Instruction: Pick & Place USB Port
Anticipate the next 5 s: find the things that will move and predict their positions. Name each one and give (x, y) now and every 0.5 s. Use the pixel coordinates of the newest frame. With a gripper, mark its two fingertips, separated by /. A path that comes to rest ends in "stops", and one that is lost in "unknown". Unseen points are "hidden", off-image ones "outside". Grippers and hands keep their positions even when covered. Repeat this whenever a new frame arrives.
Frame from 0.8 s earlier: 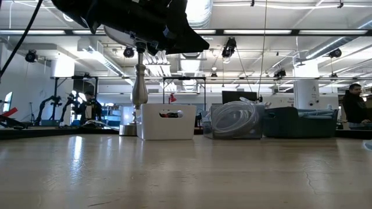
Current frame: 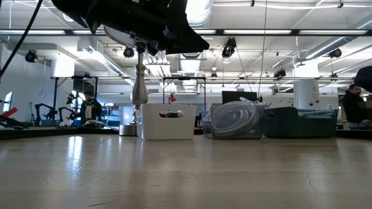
coiled light blue cable: hidden (343, 85) (308, 44) (307, 71) (304, 92) (298, 93) (302, 105) (304, 109) stops
robot's left gripper: (201, 50)/(206, 47) (201, 50)/(206, 47) (196, 64)/(202, 61) (195, 66)/(201, 62) (195, 67)/(201, 63) (195, 67)/(201, 63) (194, 68)/(200, 63) (194, 61)/(200, 57) (158, 16)/(161, 10) (123, 24)/(123, 19) (106, 27)/(104, 21)
robot's right gripper: outside (335, 100)/(332, 99) (290, 43)/(290, 42) (297, 69)/(298, 68) (308, 82)/(310, 80) (307, 84)/(309, 83) (304, 89)/(309, 87) (292, 79)/(300, 74) (272, 50)/(277, 48) (280, 37)/(283, 38) (282, 8)/(275, 15)

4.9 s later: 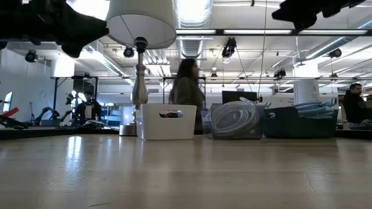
robot's left gripper: (108, 27)/(106, 21) (104, 36)/(102, 30) (102, 35)/(101, 29) (101, 44)/(101, 38) (101, 60)/(100, 58) stops
robot's right gripper: (278, 11)/(272, 18) (287, 22)/(279, 28) (299, 23)/(291, 29) (319, 13)/(308, 19) (320, 16)/(309, 21) (318, 20)/(307, 27) stops

